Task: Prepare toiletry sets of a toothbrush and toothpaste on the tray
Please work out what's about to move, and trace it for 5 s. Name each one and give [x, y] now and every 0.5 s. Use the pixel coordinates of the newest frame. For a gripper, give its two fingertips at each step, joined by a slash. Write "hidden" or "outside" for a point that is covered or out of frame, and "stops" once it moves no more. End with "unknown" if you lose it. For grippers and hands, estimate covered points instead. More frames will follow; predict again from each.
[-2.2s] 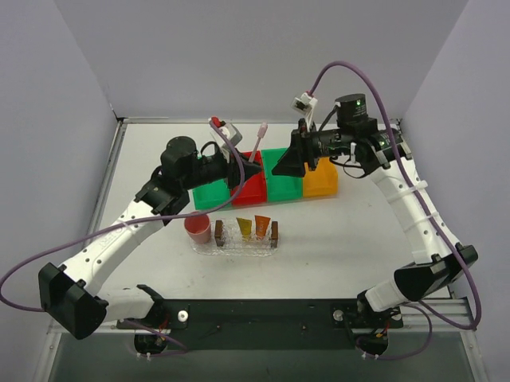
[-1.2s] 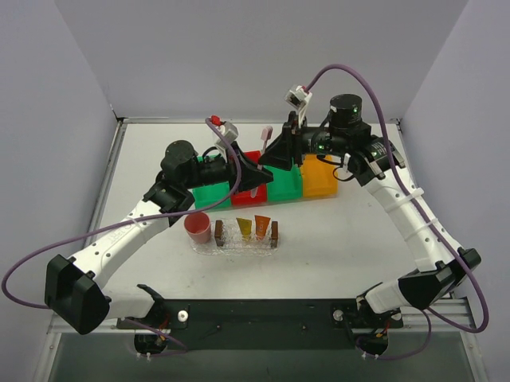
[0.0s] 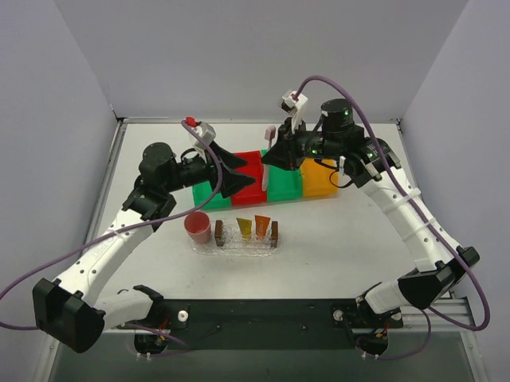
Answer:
pink toothbrush: [268, 158] [263, 166] [261, 170] [259, 173] [258, 174] [258, 176] [257, 178] [251, 176] [245, 173] [232, 177] [222, 185]
robot's left gripper: [246, 162]/[256, 178] [243, 142]/[252, 158] [250, 146]/[256, 160] [254, 149]/[258, 161] [255, 152]/[258, 162] [258, 156]/[259, 162] [261, 163]/[261, 164] [261, 165]/[261, 165] [250, 161]/[250, 161] [227, 161]/[227, 161] [221, 174]/[221, 174]
robot's right gripper: [261, 159]/[261, 159] [257, 167]/[257, 167] [254, 172]/[255, 171] [253, 175]/[253, 174] [252, 176]/[252, 176] [250, 178]/[251, 177] [252, 182]/[252, 181] [252, 183]/[253, 181] [252, 183]/[256, 175] [269, 170]/[273, 163] [278, 168]/[282, 162]

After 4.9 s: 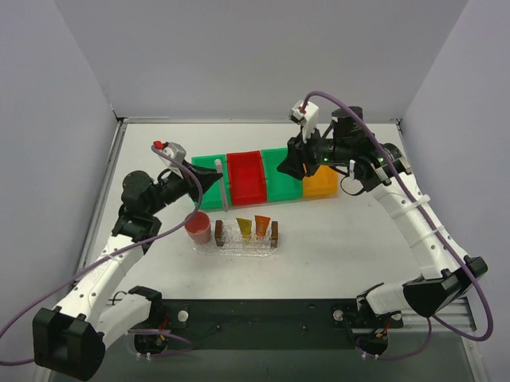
pink toothbrush: [222, 185] [221, 179] [225, 171] [227, 171] [229, 175] [229, 171] [227, 174] [227, 177] [227, 178] [220, 177] [215, 194]
robot's left gripper: [221, 172]/[221, 172] [217, 165]/[217, 165] [218, 155]/[218, 155] [218, 154]/[218, 154] [221, 160]/[221, 160] [224, 171]/[228, 178] [226, 172]/[230, 181] [224, 166]/[228, 175] [226, 169]/[226, 170] [222, 169]/[223, 171] [215, 188]/[216, 189]
robot's right gripper: [277, 167]/[282, 162] [260, 177]/[263, 171] [237, 189]/[240, 180] [233, 192]/[235, 186] [236, 194]/[236, 194] [235, 191]/[236, 191] [235, 194]/[235, 193] [234, 198]/[234, 197] [234, 196]/[235, 195] [234, 198]/[235, 194] [246, 195]/[248, 187]

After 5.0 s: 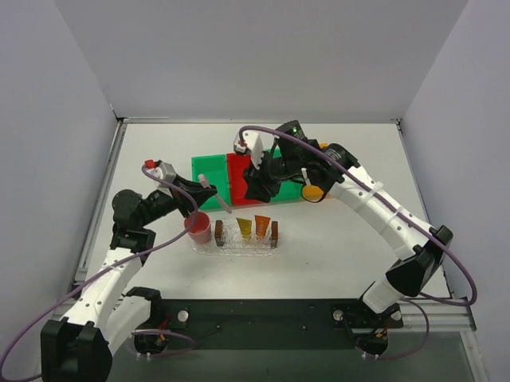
pink toothbrush: [215, 193] [216, 204] [217, 212] [219, 215] [221, 218] [223, 221] stops
robot's left gripper: [215, 187]/[216, 189] [216, 199]/[217, 201] [218, 205]/[219, 207] [219, 209]/[220, 211] [222, 213]/[223, 215] [224, 215]/[225, 217] [225, 218]/[226, 219] [225, 219]/[226, 221] [224, 217]/[226, 221] [223, 216]/[227, 224] [221, 215]/[227, 227]
robot's right gripper: [245, 195]/[248, 187] [254, 187]/[258, 179] stops

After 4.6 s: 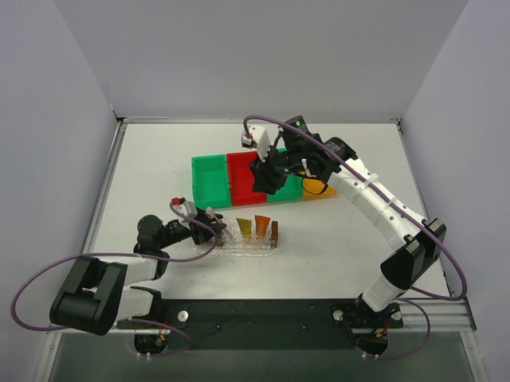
robot's left gripper: [222, 216]/[227, 225] [220, 214]/[227, 226] [219, 212]/[226, 225] [219, 211]/[226, 225] [221, 218]/[225, 227] [219, 215]/[226, 228] [216, 211]/[224, 224] [214, 211]/[221, 224] [213, 209]/[220, 220] stops

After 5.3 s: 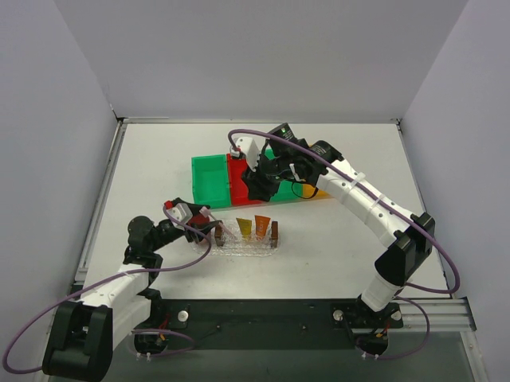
robot's left gripper: [209, 206]/[219, 222] [209, 206]/[219, 222] [209, 207]/[219, 223] [207, 206]/[218, 221] [201, 195]/[213, 210] [177, 178]/[191, 188] [153, 175]/[169, 180] [133, 179]/[149, 180] stops
robot's right gripper: [248, 198]/[250, 191] [248, 199]/[250, 192] [248, 199]/[250, 192] [248, 199]/[250, 192] [248, 199]/[250, 192] [233, 210]/[234, 204] [217, 218]/[218, 210] [208, 218]/[210, 211] [204, 221]/[207, 213] [202, 220]/[204, 212] [201, 223]/[204, 216]

